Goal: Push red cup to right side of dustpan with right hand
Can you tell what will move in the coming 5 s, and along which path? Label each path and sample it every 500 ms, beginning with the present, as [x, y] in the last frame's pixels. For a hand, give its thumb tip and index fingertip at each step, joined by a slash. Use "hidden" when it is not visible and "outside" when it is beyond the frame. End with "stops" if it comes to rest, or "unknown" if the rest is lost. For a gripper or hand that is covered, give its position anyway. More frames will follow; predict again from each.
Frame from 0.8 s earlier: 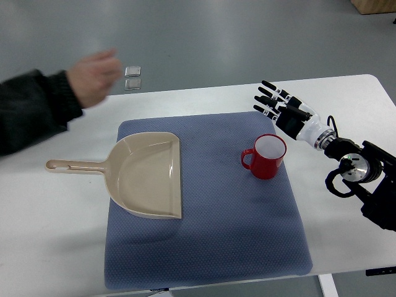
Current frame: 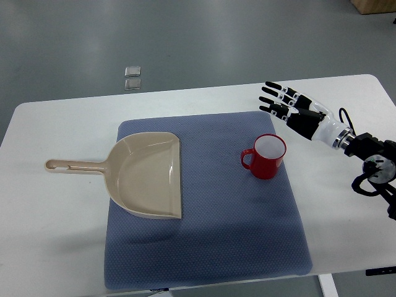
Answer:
red cup: [266, 157] [266, 157] [266, 157] [266, 157] [266, 157] [266, 157] [265, 157] [257, 160] [246, 163] [230, 165] [211, 169]
right robot hand: [270, 107]/[266, 83] [273, 124]/[268, 97] [276, 142]/[270, 110] [278, 159]/[272, 124] [273, 163]/[267, 128] [267, 167]/[262, 132] [259, 168]/[255, 133] [248, 170]/[245, 136] [235, 173]/[234, 139] [219, 175]/[218, 139] [200, 178]/[198, 141]

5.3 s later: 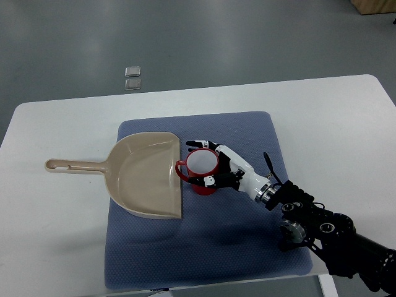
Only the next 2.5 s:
right robot hand: [189, 180]/[186, 143] [187, 181]/[186, 144] [186, 175]/[184, 137] [193, 157]/[193, 121] [228, 120]/[227, 94] [256, 92]/[254, 75]

